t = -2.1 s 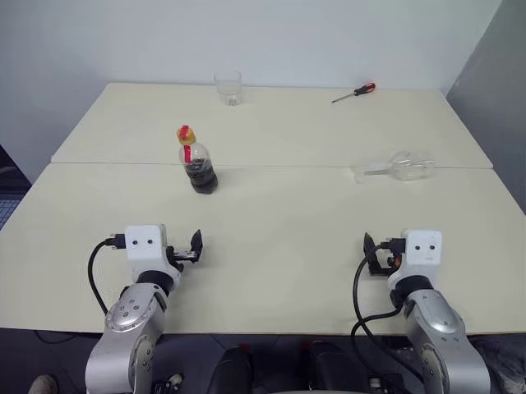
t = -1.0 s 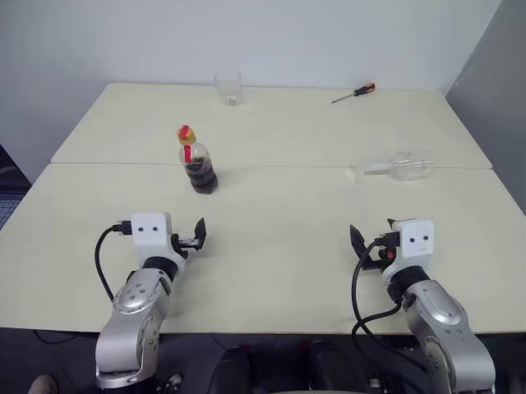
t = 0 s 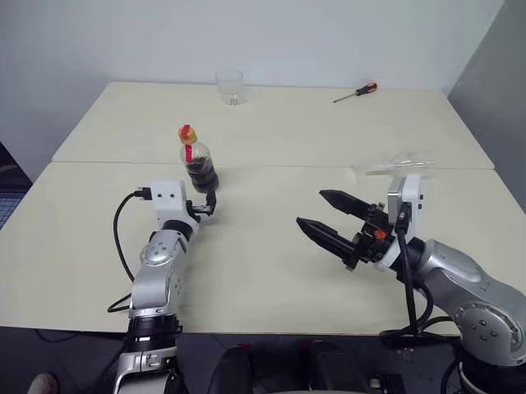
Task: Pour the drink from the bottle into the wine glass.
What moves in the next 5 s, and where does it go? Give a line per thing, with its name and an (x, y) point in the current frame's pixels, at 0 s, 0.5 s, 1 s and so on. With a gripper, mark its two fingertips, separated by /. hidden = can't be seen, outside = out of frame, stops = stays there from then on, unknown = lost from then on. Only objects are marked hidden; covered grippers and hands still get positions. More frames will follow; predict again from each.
plastic bottle of dark drink: (197, 163) (197, 163) (197, 163) (199, 162) (201, 160) (205, 160) (215, 161) (249, 164) (274, 170) (277, 175) (279, 178)
yellow bottle cap: (187, 134) (187, 134) (187, 134) (188, 132) (191, 130) (196, 131) (209, 131) (245, 130) (271, 132) (275, 137) (278, 140)
left gripper: (178, 185)/(212, 185) (179, 176)/(214, 176) (182, 161)/(216, 160) (186, 155)/(220, 154) (190, 150)/(224, 150) (196, 149)/(218, 149) (209, 148)/(231, 151) (253, 154)/(270, 161) (285, 163)/(298, 174) (289, 167)/(302, 179) (292, 171)/(305, 182)
right gripper: (296, 218)/(319, 192) (294, 212)/(319, 185) (293, 204)/(318, 180) (295, 203)/(320, 178) (296, 201)/(322, 176) (296, 199)/(322, 175) (292, 195)/(319, 169) (271, 160)/(298, 135) (252, 136)/(278, 114) (252, 136)/(272, 119) (252, 137)/(273, 119)

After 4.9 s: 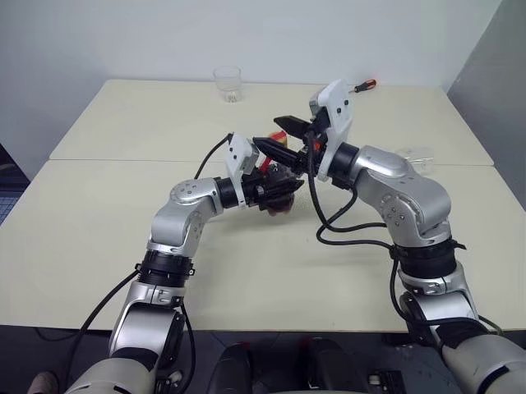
plastic bottle of dark drink: (279, 177) (281, 180) (282, 180) (282, 196) (285, 217) (284, 217) (276, 200) (260, 192) (258, 181) (261, 183) (263, 182)
yellow bottle cap: (278, 140) (281, 142) (282, 142) (280, 149) (282, 162) (281, 161) (270, 148) (254, 148) (258, 142) (262, 144) (264, 143)
left gripper: (291, 170)/(305, 181) (294, 173)/(307, 185) (294, 173)/(308, 185) (302, 190)/(311, 205) (312, 210)/(320, 233) (312, 209)/(321, 232) (302, 193)/(313, 212) (279, 183)/(290, 197) (272, 175)/(285, 187) (274, 177)/(287, 189) (277, 176)/(290, 188)
right gripper: (252, 138)/(273, 120) (251, 135)/(273, 116) (251, 135)/(263, 124) (244, 147)/(251, 133) (244, 168)/(243, 148) (242, 177)/(238, 150) (238, 188)/(238, 144) (240, 121)/(265, 89) (225, 139)/(252, 105) (223, 140)/(251, 111) (232, 145)/(260, 121)

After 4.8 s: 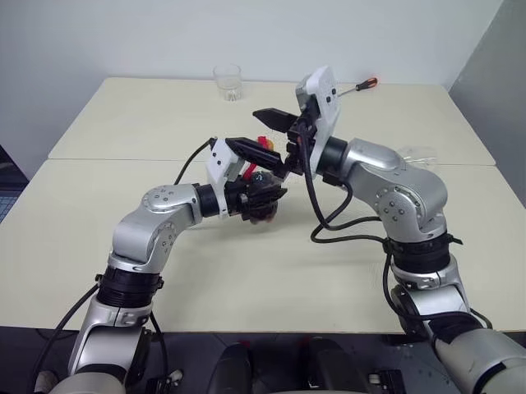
plastic bottle of dark drink: (262, 183) (265, 180) (266, 178) (266, 176) (265, 176) (266, 181) (266, 194) (265, 227) (265, 223) (261, 207) (258, 190)
yellow bottle cap: (264, 145) (265, 140) (266, 139) (266, 136) (268, 135) (266, 134) (258, 138) (251, 168) (257, 168) (254, 158) (252, 147)
left gripper: (275, 177)/(288, 190) (279, 174)/(292, 186) (279, 173)/(292, 185) (279, 171)/(292, 184) (279, 171)/(292, 184) (283, 175)/(295, 189) (291, 185)/(302, 204) (298, 218)/(304, 245) (294, 213)/(302, 237) (284, 198)/(294, 217) (274, 183)/(286, 197)
right gripper: (224, 140)/(252, 113) (244, 154)/(272, 134) (245, 137)/(273, 121) (244, 134)/(270, 120) (247, 135)/(264, 125) (245, 133)/(254, 123) (236, 134)/(241, 121) (230, 171)/(225, 152) (228, 213)/(215, 158) (226, 185)/(231, 139) (225, 158)/(246, 120)

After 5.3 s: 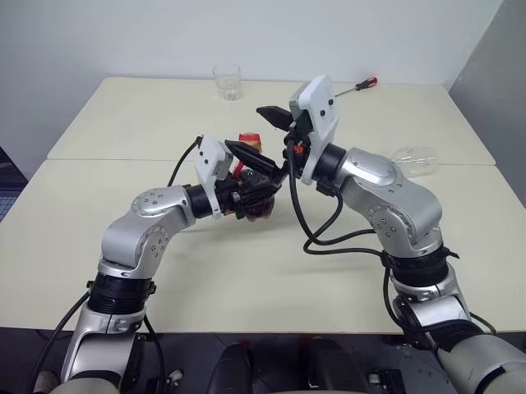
right gripper: (224, 141)/(256, 109) (236, 151)/(265, 120) (246, 155)/(274, 124) (238, 135)/(269, 111) (239, 133)/(270, 110) (239, 130)/(270, 106) (236, 132)/(268, 107) (237, 134)/(268, 108) (245, 138)/(274, 112) (261, 148)/(289, 123) (258, 149)/(285, 123)

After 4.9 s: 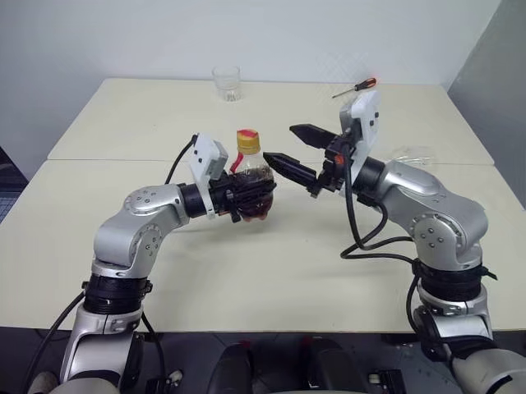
plastic bottle of dark drink: (252, 180) (256, 178) (256, 178) (257, 178) (257, 177) (257, 176) (258, 176) (259, 176) (260, 176) (237, 174) (210, 170)
left gripper: (264, 172)/(277, 184) (268, 170)/(281, 182) (269, 170)/(282, 183) (269, 170)/(282, 183) (268, 170)/(281, 183) (269, 168)/(282, 181) (270, 168)/(283, 181) (270, 169)/(284, 181) (271, 169)/(284, 181) (244, 165)/(261, 175) (211, 159)/(231, 167)
right gripper: (263, 154)/(289, 127) (238, 132)/(269, 108) (234, 132)/(265, 108) (245, 137)/(274, 109) (272, 142)/(300, 117) (258, 145)/(285, 121) (241, 134)/(270, 111) (254, 140)/(283, 116) (268, 145)/(296, 121) (266, 167)/(290, 138) (265, 193)/(282, 159)

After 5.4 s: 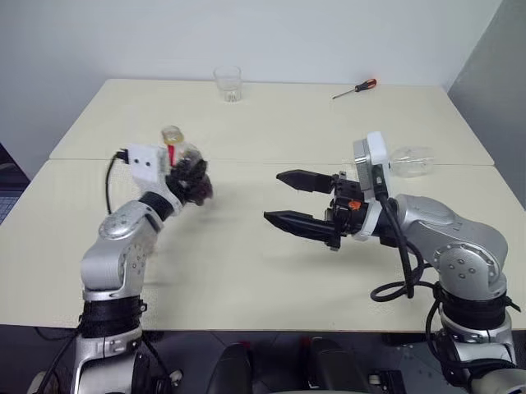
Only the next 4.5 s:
plastic bottle of dark drink: (187, 167) (134, 173) (115, 179) stops
left gripper: (184, 154)/(207, 161) (124, 162)/(149, 164) (103, 167)/(128, 168) (101, 167)/(130, 168) (99, 172)/(137, 172) (95, 196)/(137, 196) (115, 230)/(155, 225) (210, 206)/(241, 220) (262, 209)/(283, 238) (265, 200)/(284, 231)
right gripper: (263, 214)/(275, 176) (253, 217)/(266, 178) (252, 209)/(270, 172) (257, 204)/(277, 170) (259, 204)/(280, 171) (265, 211)/(286, 180) (281, 210)/(304, 182) (323, 182)/(355, 174) (358, 174)/(391, 173) (376, 156)/(410, 158)

